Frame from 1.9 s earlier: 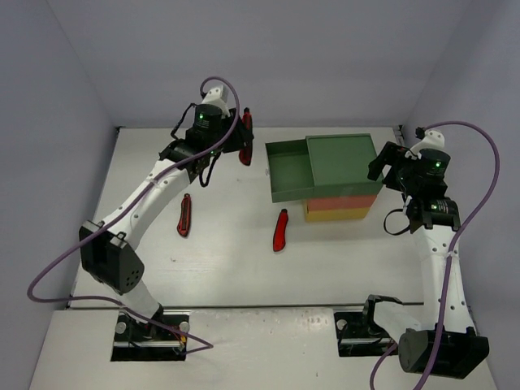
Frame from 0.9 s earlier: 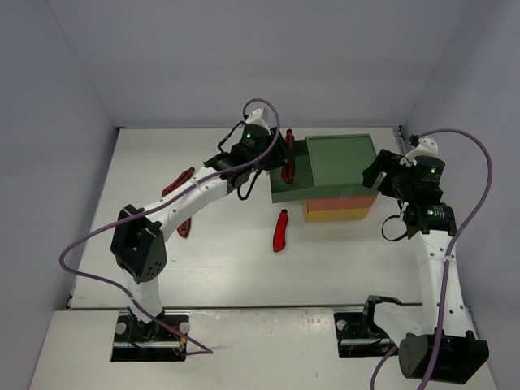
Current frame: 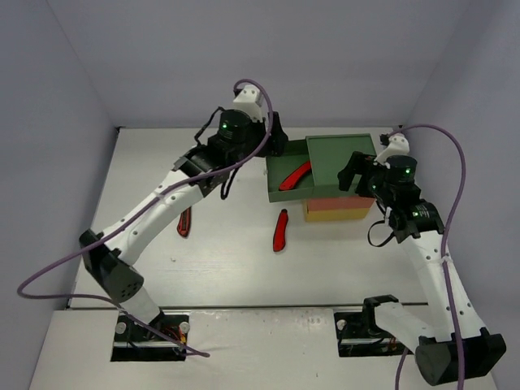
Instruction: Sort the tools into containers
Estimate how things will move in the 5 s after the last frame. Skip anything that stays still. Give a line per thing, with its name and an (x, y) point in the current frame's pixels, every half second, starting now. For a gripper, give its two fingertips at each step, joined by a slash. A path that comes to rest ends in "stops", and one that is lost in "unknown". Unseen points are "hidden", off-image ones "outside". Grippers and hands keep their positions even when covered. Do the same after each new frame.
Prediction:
red utility knife: (280, 231) (280, 231) (280, 231) (280, 231) (280, 231) (266, 249) (255, 261) (257, 266) (265, 211) (273, 157) (276, 165)
robot's left gripper: (265, 137)/(287, 139) (196, 177)/(225, 179) (165, 202)/(194, 199) (170, 204)/(199, 202) (167, 204)/(196, 203) (164, 203)/(194, 202) (164, 203)/(194, 202) (162, 204)/(192, 203) (166, 199)/(195, 200) (169, 196)/(198, 196) (176, 209)/(204, 209)
robot's right gripper: (340, 174)/(367, 178) (282, 218)/(310, 218) (283, 231)/(311, 233) (272, 237)/(299, 238) (275, 240)/(288, 240) (264, 260)/(276, 258) (247, 279)/(268, 272) (243, 266)/(264, 260) (249, 258)/(258, 254) (273, 149)/(284, 148) (269, 163)/(284, 162)

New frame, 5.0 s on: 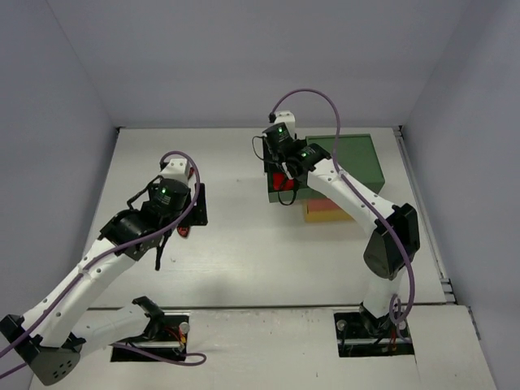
red and black utility knife: (184, 215) (184, 215) (184, 215) (199, 197) (258, 154) (292, 160) (289, 165) (286, 170) stops
red and black utility knife: (178, 182) hidden hidden hidden hidden (178, 182) (178, 183) (177, 184) (177, 184) (179, 186) (191, 180)
robot's left gripper: (175, 209)/(203, 209) (172, 214)/(198, 211) (173, 219)/(194, 217) (185, 211)/(193, 211) (250, 138)/(258, 136) (289, 158)/(297, 156) (268, 147)/(289, 147) (176, 155)/(197, 160) (174, 178)/(192, 185) (177, 179)/(193, 184) (187, 185)/(195, 186)
robot's right gripper: (270, 163)/(283, 162) (286, 148)/(312, 148) (305, 173)/(330, 173) (308, 174)/(334, 175) (316, 170)/(343, 172) (326, 170)/(355, 173) (329, 170)/(357, 173) (330, 171)/(359, 173) (326, 175)/(356, 176) stops

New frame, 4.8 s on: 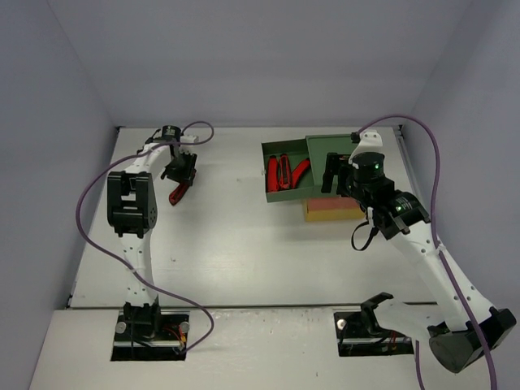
red utility knife: (301, 172) (301, 172) (301, 172) (301, 172) (301, 172) (301, 172) (301, 172) (309, 171) (318, 169) hidden hidden
red utility knife: (272, 173) (272, 173) (272, 173) (272, 173) (272, 173) (271, 174) (271, 174) (280, 172) (290, 170) hidden hidden
red and black utility knife: (284, 171) (284, 172) (284, 172) (284, 172) (283, 172) (283, 172) (283, 172) (291, 170) (301, 168) hidden hidden
red and black utility knife: (182, 188) (222, 164) (291, 140) (298, 152) (301, 157) (301, 158) (301, 158) (309, 156) (318, 155) hidden hidden
green drawer: (292, 171) (292, 171) (292, 171) (292, 171) (292, 171) (292, 171) (292, 171) (302, 169) (324, 167) (345, 167) (345, 167)
robot's left gripper: (185, 184)/(192, 185) (220, 141)/(227, 138) (288, 139)/(295, 134) (294, 148)/(303, 144) (292, 157)/(305, 152) (265, 147)/(282, 148) (243, 168)/(254, 174) (260, 172)/(269, 180) (304, 163)/(310, 172) (309, 161)/(316, 171) (212, 115)/(239, 122)
robot's right gripper: (325, 176)/(355, 177) (331, 170)/(362, 172) (335, 167)/(366, 170) (346, 166)/(377, 171) (351, 163)/(383, 169) (373, 147)/(402, 156) (360, 150)/(384, 158) (357, 150)/(379, 158) (355, 152)/(376, 159) (358, 150)/(382, 158) (383, 129)/(420, 138)

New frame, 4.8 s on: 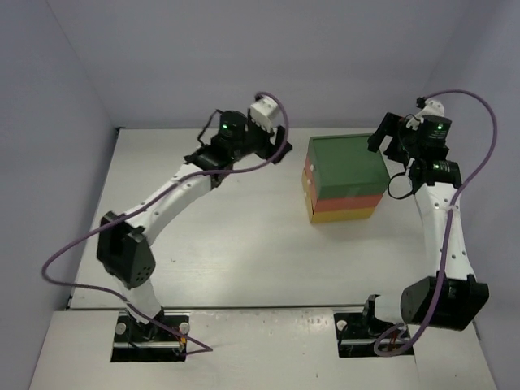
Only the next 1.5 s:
robot's left gripper: (276, 135)/(293, 146) (140, 155)/(175, 155) (129, 183)/(162, 180) (123, 187)/(157, 183)
robot's right gripper: (370, 139)/(398, 148) (396, 154)/(437, 166) (391, 172)/(431, 184) (385, 173)/(425, 183)

